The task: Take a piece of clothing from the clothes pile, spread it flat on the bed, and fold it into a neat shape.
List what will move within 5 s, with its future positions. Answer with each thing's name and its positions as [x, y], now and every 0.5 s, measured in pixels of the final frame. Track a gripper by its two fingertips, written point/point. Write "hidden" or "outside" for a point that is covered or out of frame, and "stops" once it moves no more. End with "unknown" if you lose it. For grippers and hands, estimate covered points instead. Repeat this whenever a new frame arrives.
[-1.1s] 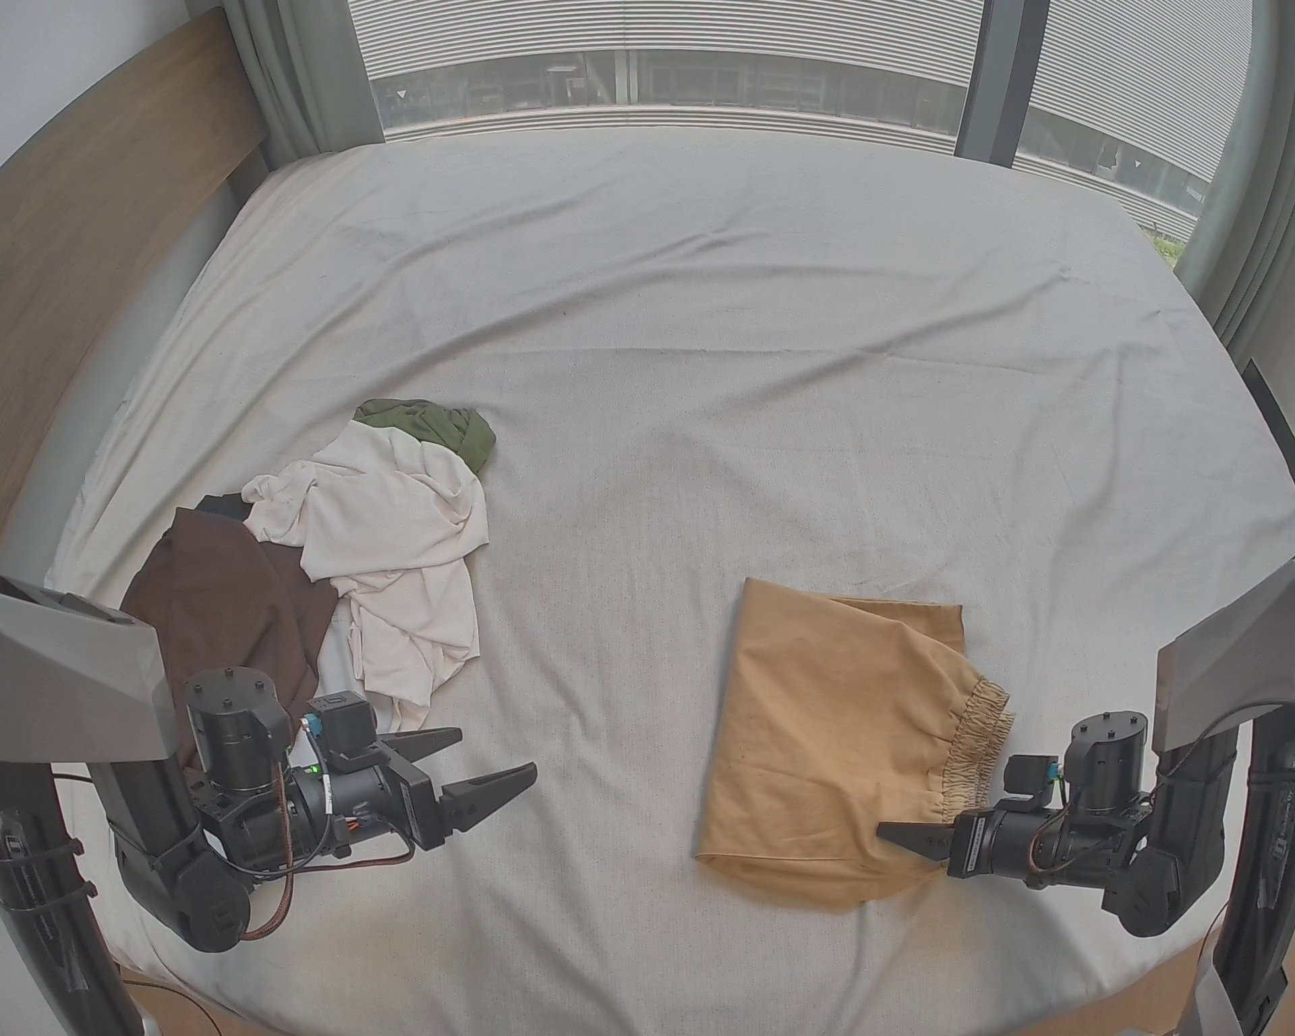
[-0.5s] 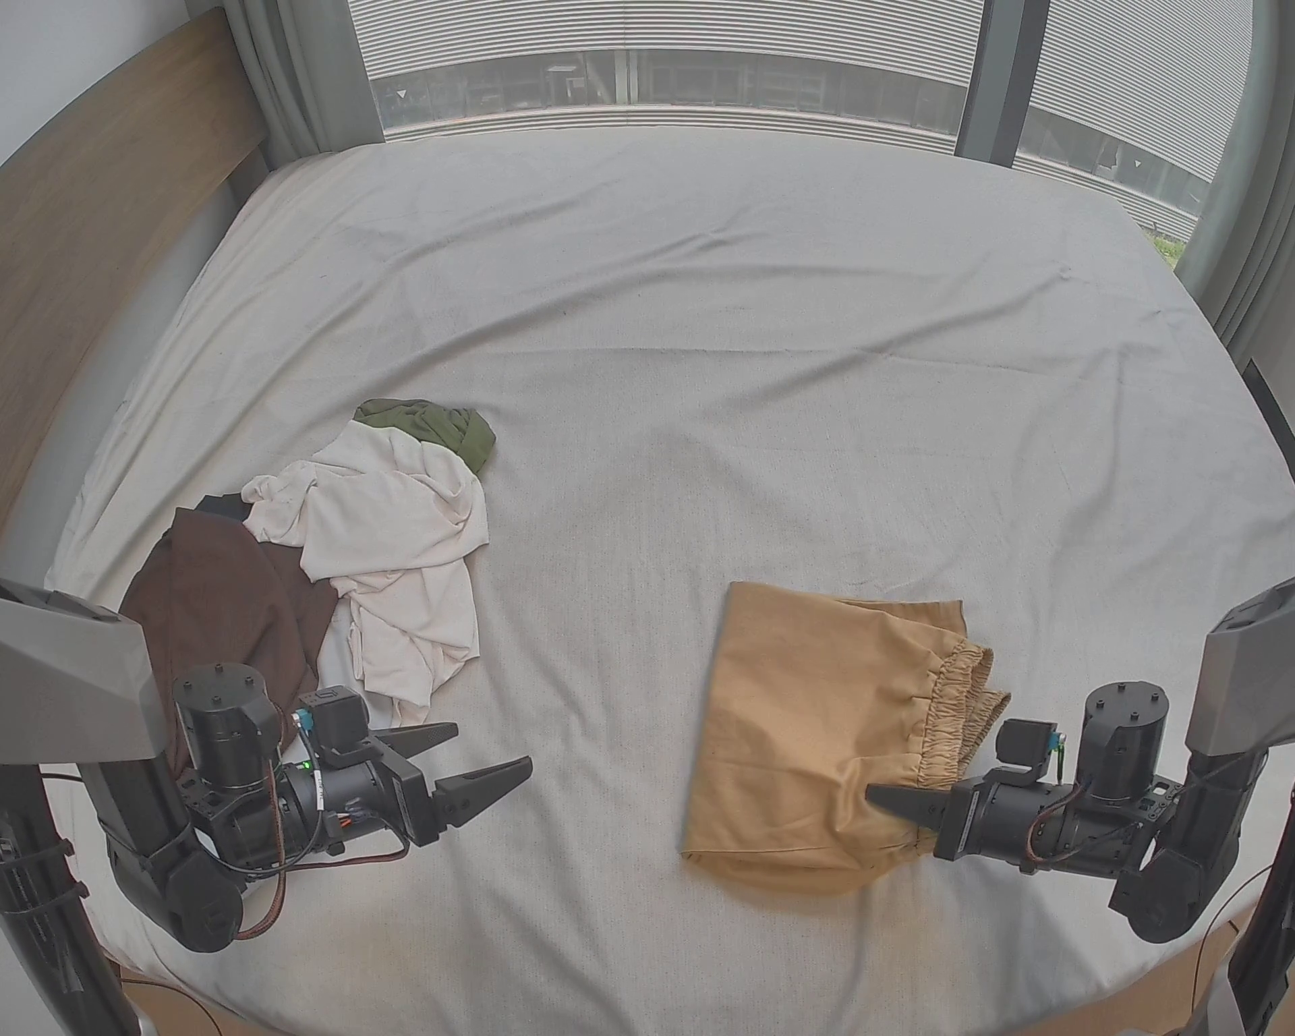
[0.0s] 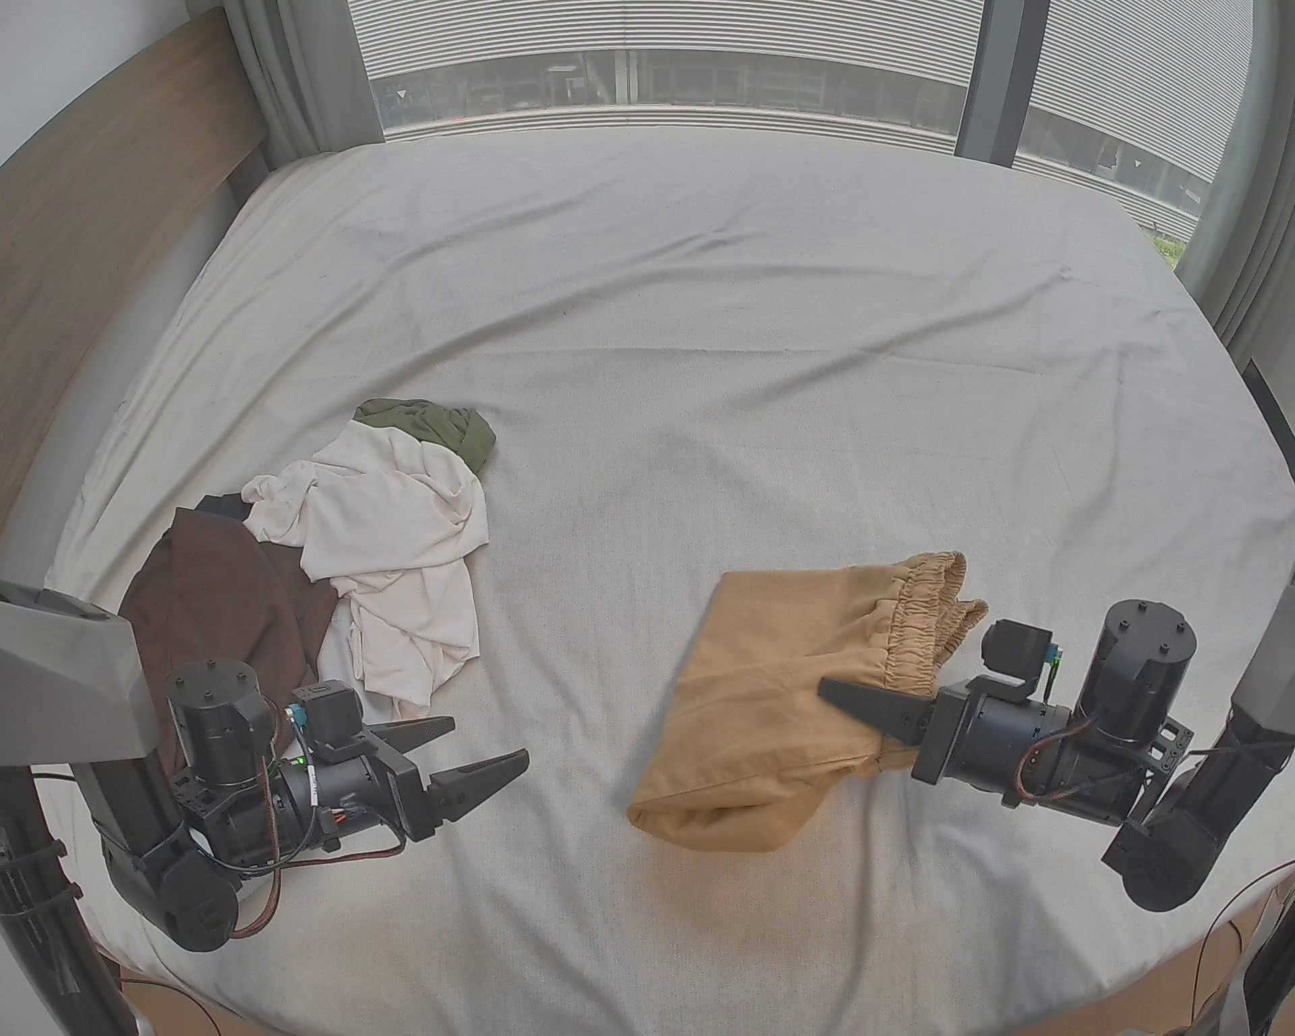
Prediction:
folded tan shorts: [801, 692] [759, 615] [730, 506] [708, 436] [688, 374] [696, 482] [736, 514] [741, 524] stops
robot's left gripper: [453, 721]/[523, 757] [454, 720]/[524, 755] [454, 720]/[524, 755] [454, 721]/[524, 755] [453, 722]/[524, 755] [455, 725]/[525, 757] [464, 730]/[534, 764] [464, 729]/[534, 761] [481, 737]/[550, 773] [377, 792]/[434, 864] [221, 830]/[273, 894]
robot's right gripper: [820, 679]/[833, 677] [788, 545]/[800, 549] [767, 420]/[779, 430] [742, 375]/[754, 387] [718, 318]/[730, 330] [751, 475]/[763, 482] [798, 546]/[810, 551] [778, 572]/[829, 587] [824, 708]/[885, 700] [921, 731]/[983, 694] [1196, 658]/[1225, 645]

